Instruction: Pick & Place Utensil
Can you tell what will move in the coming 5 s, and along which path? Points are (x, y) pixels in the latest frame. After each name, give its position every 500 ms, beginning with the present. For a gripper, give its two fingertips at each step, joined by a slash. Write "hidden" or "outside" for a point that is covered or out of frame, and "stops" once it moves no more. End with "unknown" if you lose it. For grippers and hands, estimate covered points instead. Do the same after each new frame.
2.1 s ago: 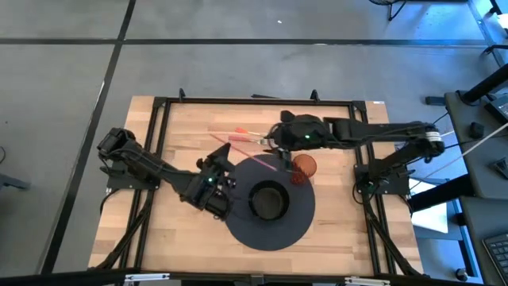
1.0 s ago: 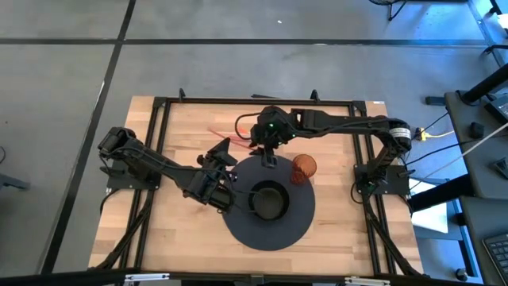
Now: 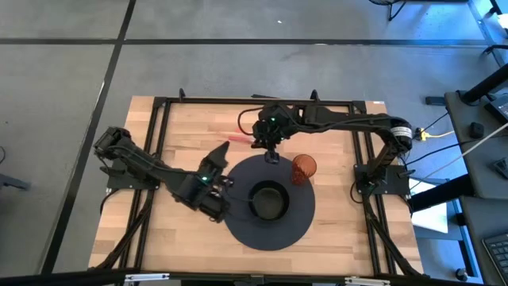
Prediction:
pink straw: (245, 139) (259, 129) (295, 133) (304, 137) (314, 143) (320, 144) (314, 148) (308, 152) (303, 156) (298, 160) (298, 160)
robot's left gripper: (228, 141)/(227, 142) (197, 139)/(199, 143) (190, 133)/(190, 133) (239, 168)/(239, 168) (200, 152)/(200, 152) (202, 146)/(202, 146) (203, 147)/(203, 147) (204, 147)/(204, 147) (204, 147)/(204, 147) (204, 147)/(204, 147) (204, 141)/(204, 141)
robot's right gripper: (252, 144)/(252, 144) (265, 131)/(265, 131) (293, 136)/(293, 136) (297, 142)/(297, 142) (308, 147)/(308, 147) (309, 150)/(309, 150) (300, 155)/(300, 155) (296, 159)/(296, 159) (295, 160)/(296, 157) (296, 158)/(297, 153) (314, 154)/(314, 152)

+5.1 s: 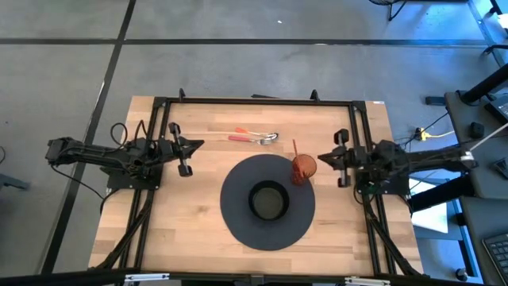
robot's left gripper: (204, 141)/(204, 141) (204, 140)/(204, 140) (204, 140)/(204, 140) (204, 128)/(204, 128) (234, 128)/(234, 128) (240, 135)/(241, 137) (243, 138)/(243, 143) (245, 137)/(245, 140) (245, 141)/(244, 145) (245, 141)/(244, 145) (245, 135)/(244, 139)

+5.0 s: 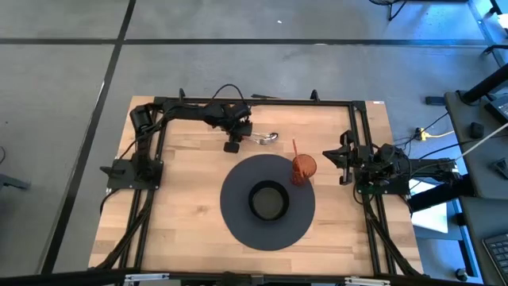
pink-handled fork: (249, 138) (249, 137) (244, 145) (234, 158) (236, 160) (236, 160) (236, 159) (237, 158) (237, 154) (254, 171) (261, 177)
robot's left gripper: (245, 135)/(244, 139) (239, 138)/(239, 141) (234, 146)/(233, 148) (225, 160)/(225, 160) (231, 158)/(231, 161) (241, 155)/(240, 162) (238, 157)/(237, 162) (239, 153)/(238, 154) (242, 148)/(241, 149) (261, 174)/(260, 175) (266, 181)/(265, 182)

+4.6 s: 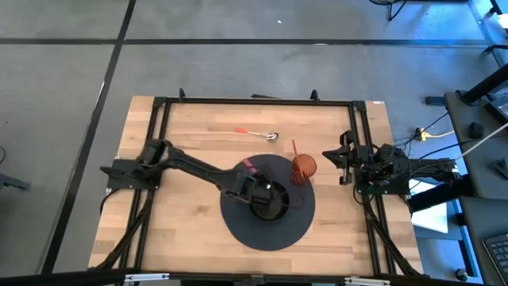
pink-handled fork: (258, 176) (261, 177) (264, 181) (268, 186) (275, 191) stops
robot's left gripper: (263, 177)/(262, 178) (266, 181)/(265, 182) (268, 186)/(267, 187) (270, 185)/(266, 186) (262, 177)/(259, 180) (257, 126)/(257, 126) (256, 129)/(256, 129) (263, 126)/(263, 126) (258, 130)/(258, 131) (258, 135)/(257, 140) (250, 132)/(248, 141)

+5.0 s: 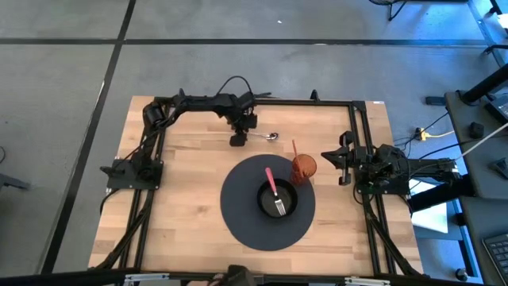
orange-handled spoon: (257, 133) (249, 135) (245, 141) (245, 140) (245, 140) (244, 139) (242, 137) (245, 136) (255, 157) (261, 175) (262, 185)
robot's left gripper: (250, 132)/(248, 141) (239, 136)/(238, 143) (237, 143)/(236, 148) (250, 136)/(249, 142) (248, 136)/(248, 142) (247, 141)/(247, 141) (248, 137)/(248, 137) (248, 136)/(248, 136) (254, 156)/(254, 157) (271, 188)/(271, 188) (272, 191)/(271, 191)

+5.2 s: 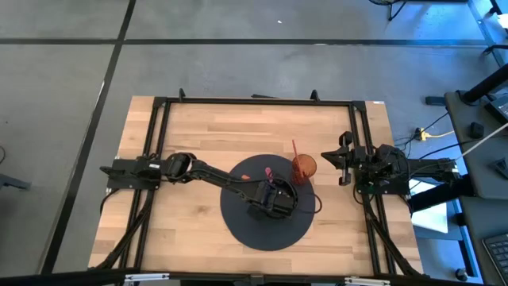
orange-handled spoon: (262, 189) (269, 197) stops
robot's left gripper: (272, 190)/(271, 191) (273, 189)/(270, 193) (253, 167)/(253, 168) (220, 135)/(220, 135) (192, 141)/(192, 142) (195, 148)/(195, 148) (200, 154)/(200, 154) stops

